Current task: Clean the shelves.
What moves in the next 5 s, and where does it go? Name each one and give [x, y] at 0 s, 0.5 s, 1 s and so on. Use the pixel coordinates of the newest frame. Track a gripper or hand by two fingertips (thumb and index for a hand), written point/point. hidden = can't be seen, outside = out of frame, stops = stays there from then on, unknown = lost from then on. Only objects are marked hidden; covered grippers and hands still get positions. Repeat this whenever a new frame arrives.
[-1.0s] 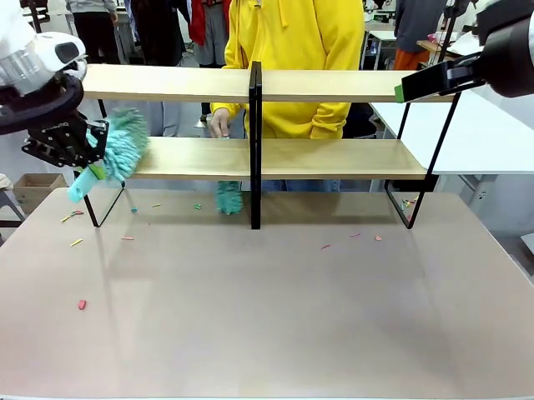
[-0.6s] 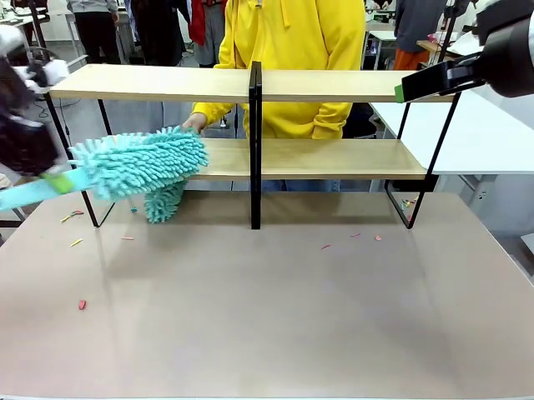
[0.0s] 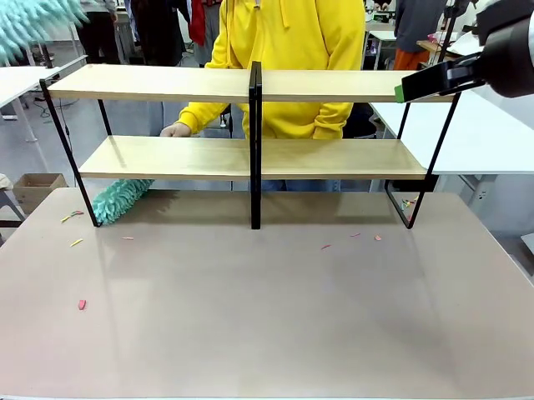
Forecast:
teal microfiber duster: [8, 25] hidden hidden hidden hidden hidden [119, 256] [141, 247] [153, 280] [154, 320] [154, 320]
hand on the left: [176, 138]/[164, 142] [200, 156]/[189, 159] [224, 173]/[213, 176] [242, 187]/[232, 190] [240, 187]/[231, 190] [238, 187]/[229, 190] [236, 187]/[229, 190] [239, 187]/[230, 190] [245, 187]/[237, 190] outside outside
hand on the right: outside outside outside [321, 184]/[326, 188] [325, 185]/[330, 189] [330, 185]/[334, 189] [333, 184]/[337, 189] [333, 183]/[338, 187] [331, 184]/[335, 189] [336, 185]/[340, 191] [339, 185]/[344, 192]
robot's left gripper: outside outside outside outside outside outside [43, 261]/[46, 263] [57, 258]/[60, 260] [70, 267]/[78, 267] [54, 244]/[67, 245] outside/[34, 183]
robot's right gripper: [453, 86]/[400, 94] [453, 86]/[400, 94] [453, 86]/[400, 94] [453, 86]/[400, 94] [452, 106]/[401, 109] [485, 216]/[454, 186] [498, 250]/[482, 206] [508, 243]/[488, 199] [509, 244]/[490, 200] [510, 244]/[490, 200] [521, 203]/[511, 139]

